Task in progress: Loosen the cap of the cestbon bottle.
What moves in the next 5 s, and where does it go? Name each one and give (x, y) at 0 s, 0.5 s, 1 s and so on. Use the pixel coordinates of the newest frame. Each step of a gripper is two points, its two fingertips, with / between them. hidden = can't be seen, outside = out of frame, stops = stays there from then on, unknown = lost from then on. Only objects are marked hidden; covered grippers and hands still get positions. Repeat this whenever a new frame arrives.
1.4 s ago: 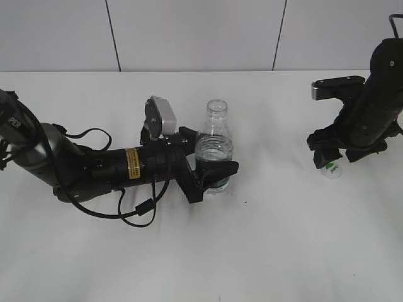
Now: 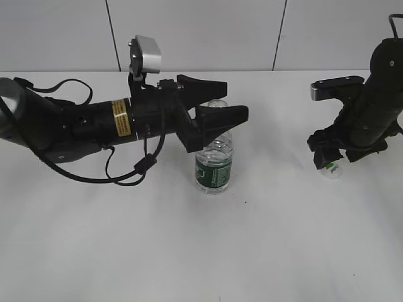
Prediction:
robot's left gripper: (231, 92)/(244, 110) (233, 38)/(247, 56) outside (77, 23)/(110, 23) (22, 73)/(55, 72) (3, 80)/(36, 80) (7, 84)/(40, 84) outside/(20, 51) outside outside outside
robot's right gripper: (320, 166)/(348, 159) (322, 155)/(350, 148) (332, 150)/(361, 142) (336, 157)/(365, 150) (336, 158)/(366, 150) (345, 151)/(377, 145) (373, 145)/outside outside outside outside outside

